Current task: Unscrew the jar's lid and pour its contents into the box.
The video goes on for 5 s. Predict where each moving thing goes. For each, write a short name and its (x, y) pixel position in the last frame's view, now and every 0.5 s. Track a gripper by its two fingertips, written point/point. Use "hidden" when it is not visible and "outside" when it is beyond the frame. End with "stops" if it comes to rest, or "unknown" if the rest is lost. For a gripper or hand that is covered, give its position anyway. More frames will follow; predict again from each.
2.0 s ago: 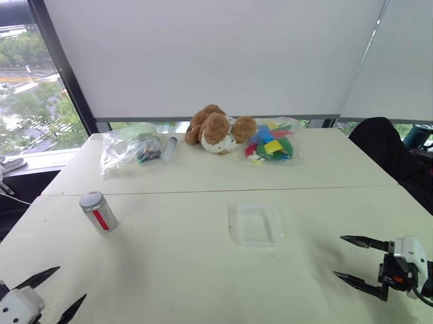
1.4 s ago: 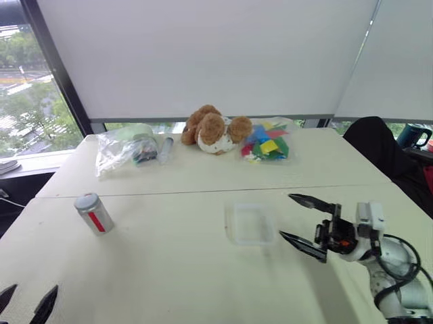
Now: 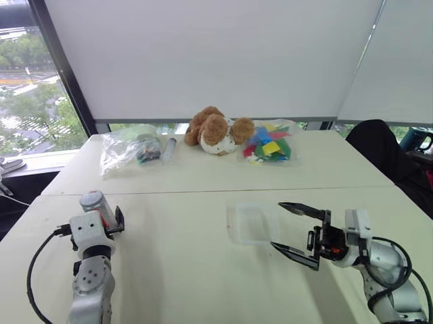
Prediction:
silver jar with red stripe: (99, 213) (101, 212) (105, 207) (144, 197) (198, 209) (212, 215) (221, 229) (220, 233) (212, 217) (214, 219) (214, 219)
round silver lid: (91, 198) (94, 197) (98, 194) (138, 181) (196, 189) (210, 194) (221, 208) (221, 211) (210, 198) (213, 199) (213, 199)
left gripper: (83, 211)/(118, 205) (86, 206)/(121, 200) (93, 204)/(116, 199) (135, 190)/(152, 195) (192, 195)/(204, 212) (205, 200)/(217, 219) (216, 213)/(226, 236) (216, 215)/(225, 240) (206, 203)/(218, 222) (209, 205)/(221, 223) (209, 205)/(221, 224)
right gripper: (277, 203)/(270, 242) (280, 205)/(272, 244) (281, 208)/(273, 246) (259, 195)/(251, 231) (213, 174)/(207, 208) (196, 177)/(187, 208) (201, 194)/(202, 219) (199, 181)/(212, 222) (208, 180)/(210, 213) (196, 179)/(193, 211) (193, 178)/(190, 209)

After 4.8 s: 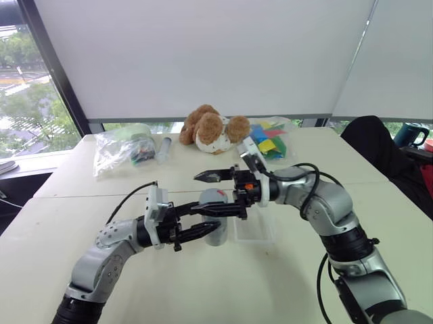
silver jar with red stripe: (214, 219) (214, 220) (214, 220) (214, 219) (214, 218) (214, 219) (214, 219) (214, 219) (212, 221) (209, 214) (207, 206)
round silver lid: (213, 199) (213, 199) (213, 200) (213, 199) (213, 199) (214, 200) (214, 200) (212, 198) (256, 164) (286, 189) (316, 214)
left gripper: (209, 205)/(221, 223) (209, 205)/(221, 224) (209, 206)/(221, 225) (209, 205)/(221, 224) (208, 205)/(220, 224) (208, 205)/(221, 224) (208, 205)/(221, 225) (208, 205)/(220, 223) (206, 208)/(218, 227) (205, 201)/(215, 219) (203, 194)/(213, 210)
right gripper: (194, 178)/(190, 209) (193, 177)/(191, 209) (193, 177)/(192, 209) (192, 175)/(191, 208) (200, 176)/(200, 208) (210, 179)/(212, 209) (205, 182)/(208, 213) (198, 187)/(199, 209) (242, 157)/(244, 169) (280, 175)/(274, 192) (317, 194)/(305, 215)

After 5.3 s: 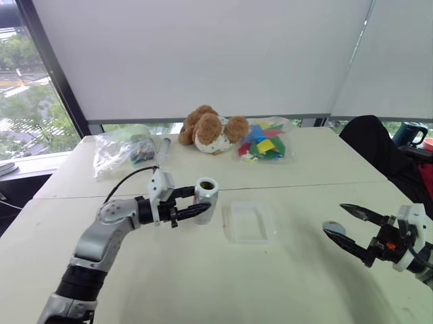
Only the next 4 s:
silver jar with red stripe: (205, 201) (221, 186) (243, 180) (246, 181) (223, 178) (169, 191) (115, 215) (84, 225) (85, 226)
round silver lid: (334, 229) (341, 233) (340, 233) (339, 233) (340, 233) hidden hidden hidden hidden
left gripper: (202, 190)/(211, 205) (222, 179)/(230, 191) (246, 187)/(249, 178) (249, 185)/(253, 184) (225, 175)/(231, 181) (166, 184)/(177, 191) (106, 211)/(122, 210) (70, 225)/(93, 221) (68, 228)/(97, 226)
right gripper: (340, 205)/(323, 229) (320, 217)/(306, 246) (325, 226)/(308, 251) (327, 228)/(308, 253) (318, 222)/(299, 248) (290, 212)/(276, 245) (274, 211)/(265, 249) (284, 215)/(276, 252) (292, 215)/(282, 252)

